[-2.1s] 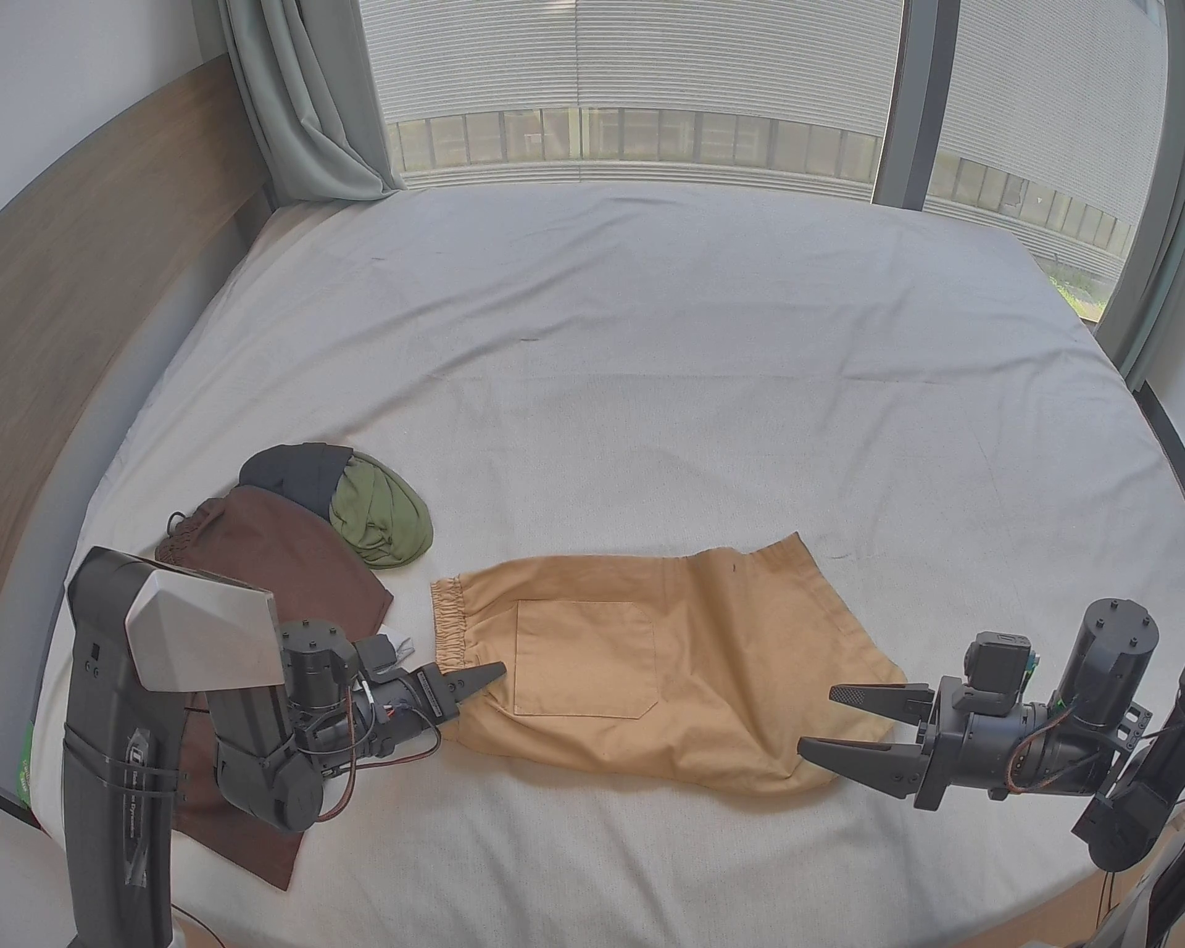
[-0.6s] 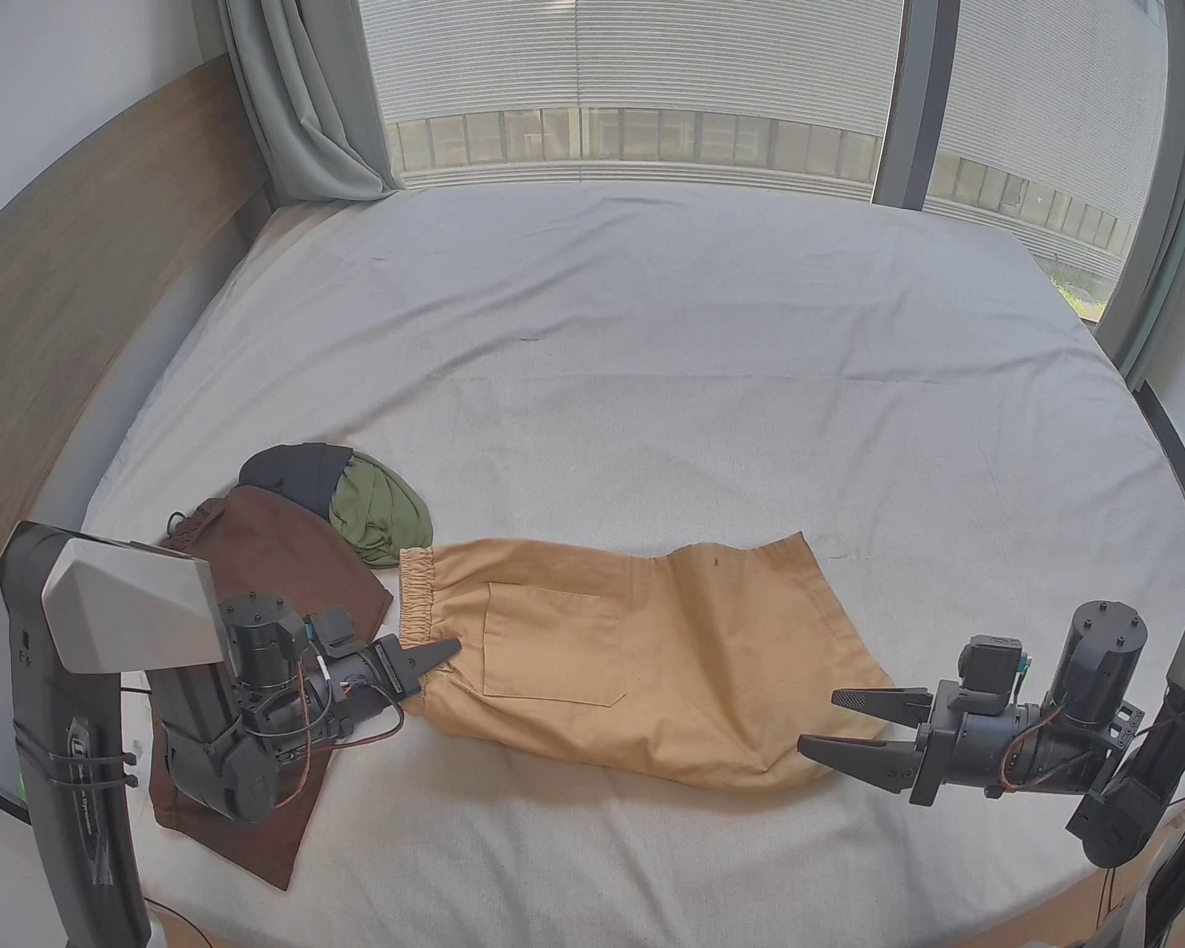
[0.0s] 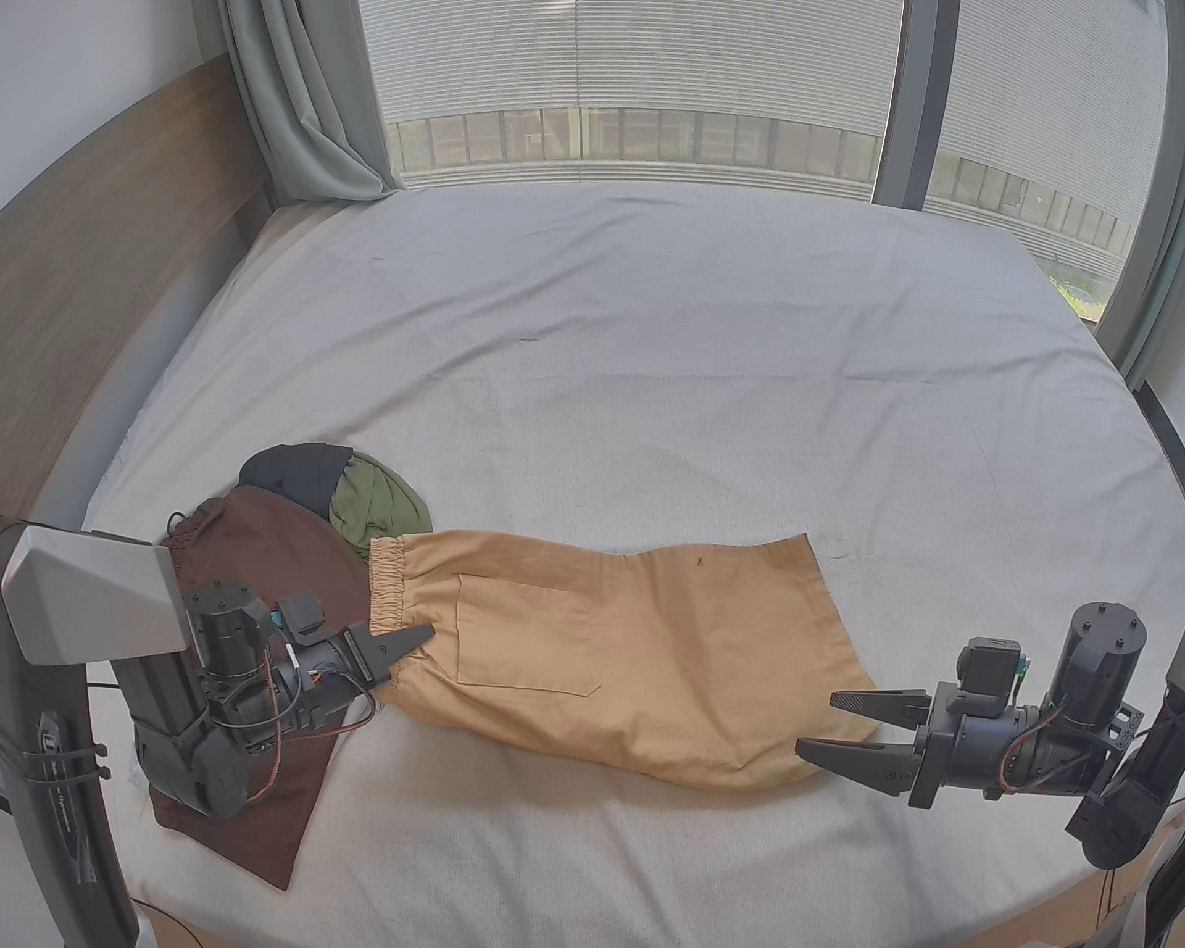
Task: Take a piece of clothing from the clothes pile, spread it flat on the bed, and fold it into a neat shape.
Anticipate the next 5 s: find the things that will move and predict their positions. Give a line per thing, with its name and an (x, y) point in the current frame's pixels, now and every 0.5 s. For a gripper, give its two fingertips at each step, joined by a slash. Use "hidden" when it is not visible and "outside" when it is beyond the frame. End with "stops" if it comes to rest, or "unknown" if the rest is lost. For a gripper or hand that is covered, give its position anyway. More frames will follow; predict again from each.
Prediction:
tan shorts: (631, 655) (609, 657) (580, 665) (561, 667) (561, 668) (571, 668) (582, 667) (594, 666) (608, 662) (622, 659) (638, 657)
robot's left gripper: (425, 634)/(431, 631) (396, 632)/(401, 629) (362, 642)/(367, 640) (341, 639)/(345, 637) (355, 632)/(360, 630) (384, 620)/(389, 618) (405, 611)/(410, 609) (440, 604)/(446, 603) (471, 592)/(477, 591) (505, 584)/(511, 582) (551, 580)/(557, 578)

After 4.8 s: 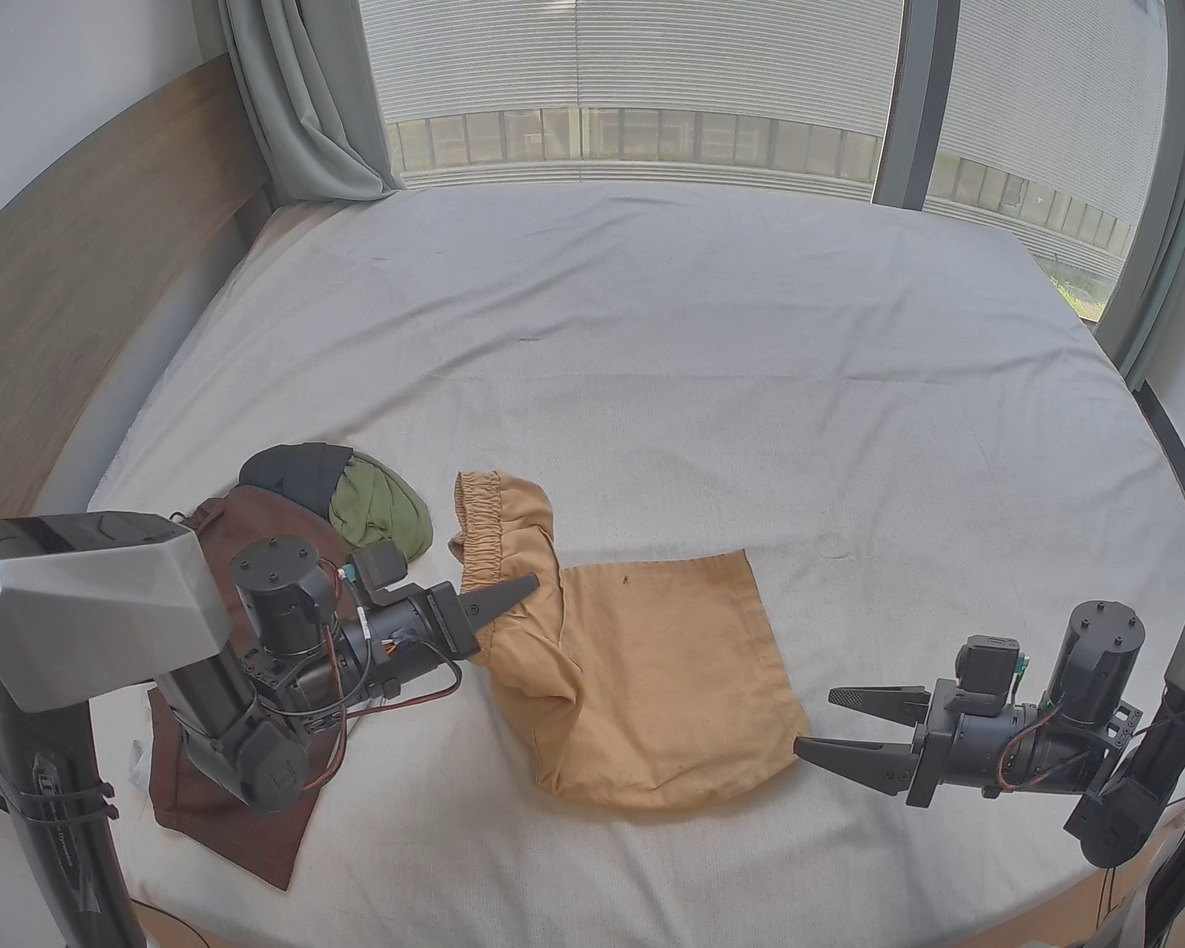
tan shorts: (631, 657) (648, 655) (661, 663) (665, 669) (668, 676) (672, 681) (677, 683) stops
robot's left gripper: (529, 585)/(535, 583) (583, 578)/(589, 576) (637, 599)/(643, 597) (669, 621)/(675, 618) (673, 636)/(679, 634) (644, 637)/(693, 621) (598, 583)/(650, 568) (508, 538)/(563, 532) (482, 533)/(536, 529) (478, 535)/(534, 535) (473, 539)/(531, 546)
robot's right gripper: (798, 741)/(832, 692) (798, 725)/(833, 678) (801, 703)/(837, 660) (805, 689)/(840, 649) (806, 687)/(841, 647) (805, 687)/(840, 647) (794, 699)/(830, 662) (753, 714)/(798, 691) (714, 716)/(764, 705) (717, 746)/(771, 739) (732, 743)/(785, 731)

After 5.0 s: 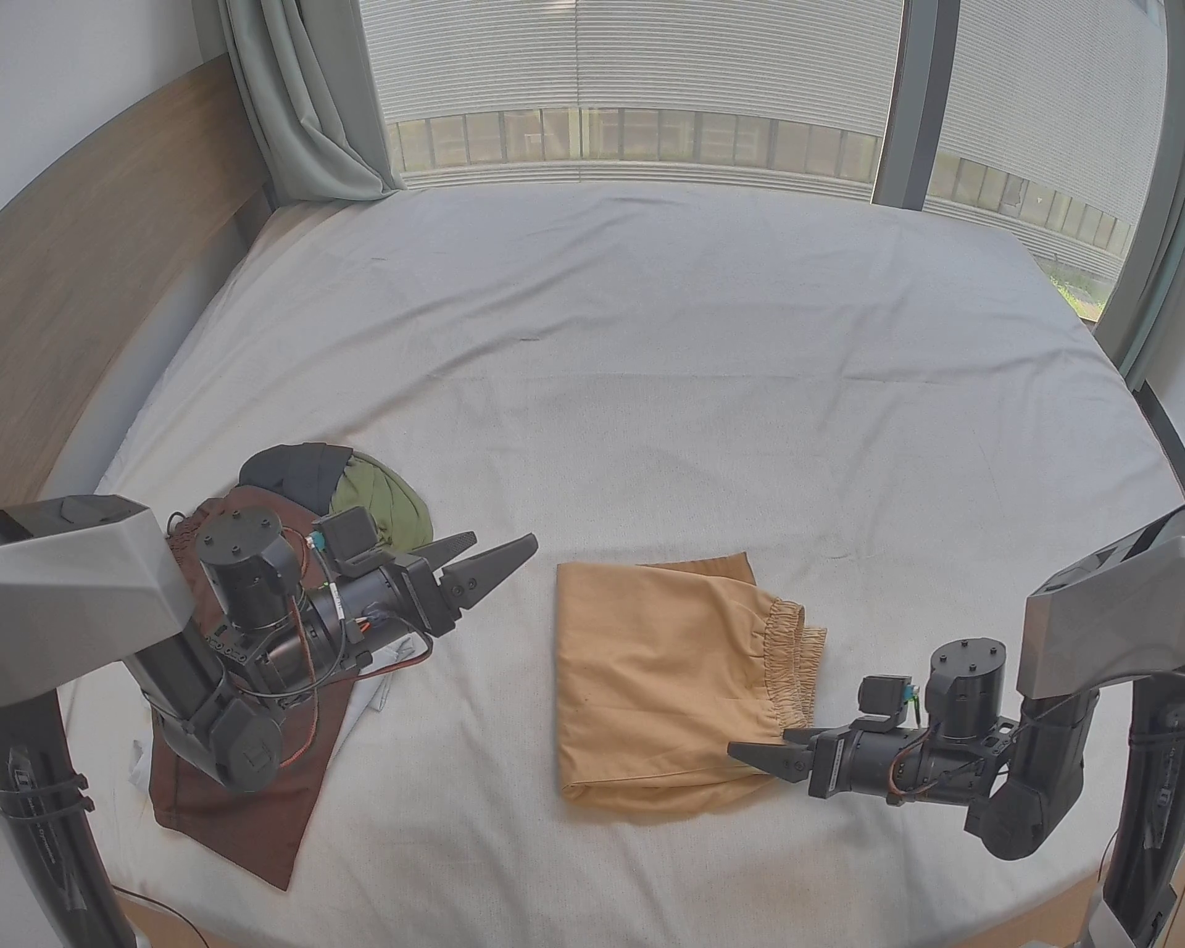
tan shorts: (683, 683) (683, 683) (683, 683) (683, 683) (683, 683) (683, 683) (682, 682) (679, 680) (677, 673) (676, 661) (674, 636)
robot's left gripper: (473, 539)/(531, 546) (428, 567)/(497, 624) (415, 590)/(481, 652) (415, 596)/(481, 658) (414, 603)/(480, 666) (415, 609)/(480, 672) (415, 612)/(479, 676) (402, 619)/(466, 682) stops
robot's right gripper: (732, 743)/(785, 731) (774, 736)/(827, 719) (772, 744)/(825, 736) (742, 742)/(792, 746) (726, 737)/(776, 743) (733, 741)/(772, 745) (746, 746)/(755, 747) (741, 737)/(750, 738) (744, 715)/(753, 715) (748, 664)/(756, 666) (743, 610)/(750, 611)

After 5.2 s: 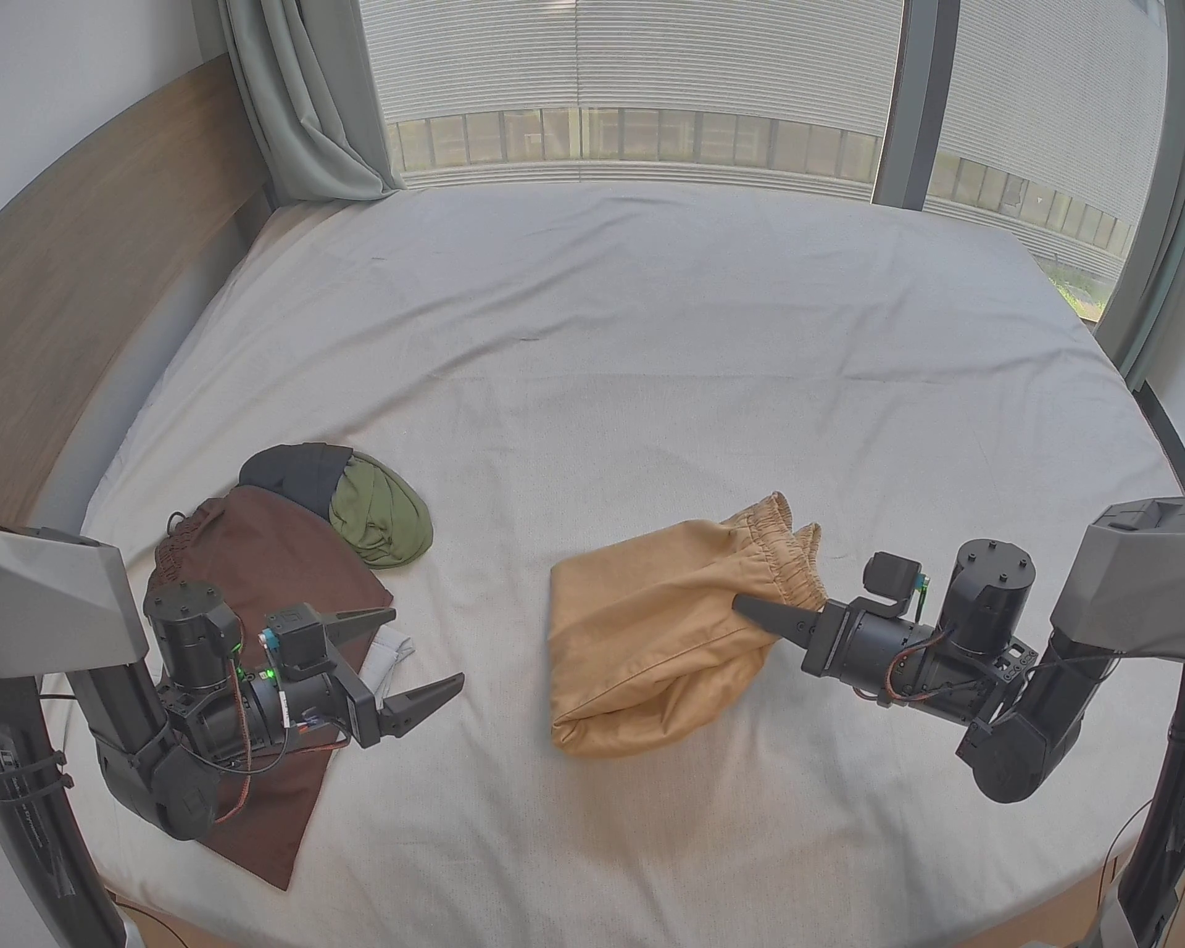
tan shorts: (674, 626) (667, 591) (664, 533) (661, 475) (660, 431) (663, 406) (666, 381) (662, 406) (656, 446) (655, 484) (661, 500)
robot's right gripper: (737, 598)/(745, 599) (729, 543)/(737, 546) (721, 473)/(728, 478) (713, 417)/(720, 423) (703, 349)/(710, 357) (693, 361)/(700, 369) (706, 331)/(712, 339) (711, 282)/(716, 291) (699, 419)/(705, 426) (707, 501)/(713, 507) (700, 514)/(725, 535)

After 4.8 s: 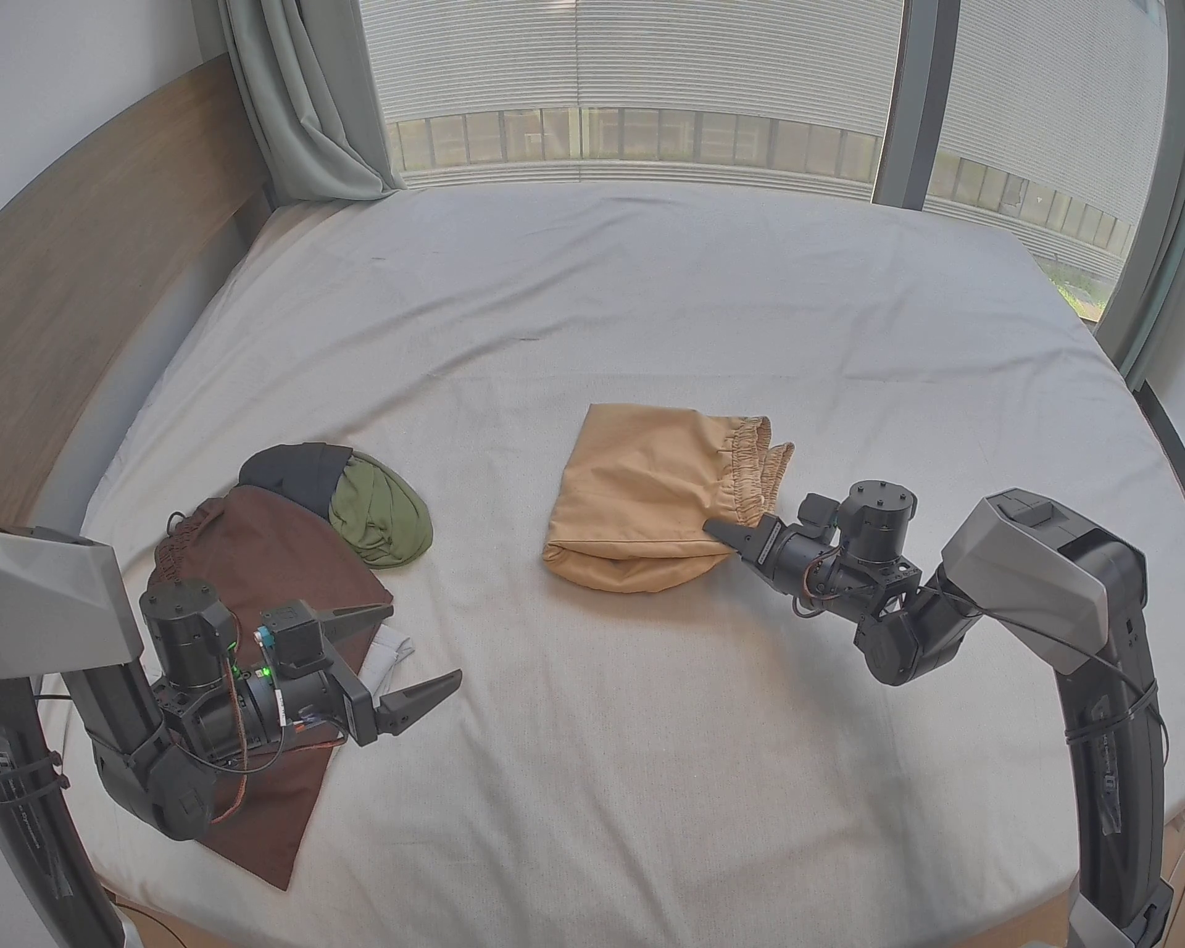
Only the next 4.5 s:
tan shorts: (657, 492) (667, 511) stops
robot's left gripper: (393, 613)/(458, 677) (394, 612)/(459, 676) (395, 610)/(459, 675) (394, 609)/(459, 674) (399, 604)/(463, 671) (415, 629)/(476, 716) (363, 647)/(431, 766) (242, 657)/(324, 782) (130, 737)/(216, 865) (84, 793)/(176, 869)
robot's right gripper: (708, 523)/(715, 528) (720, 509)/(756, 542) (768, 421)/(800, 460) (721, 445)/(757, 479) (733, 426)/(771, 460) (834, 433)/(888, 437) (968, 594)/(1024, 536) (1109, 669)/(1154, 576) (1131, 808)/(1179, 706) (1119, 788)/(1178, 742)

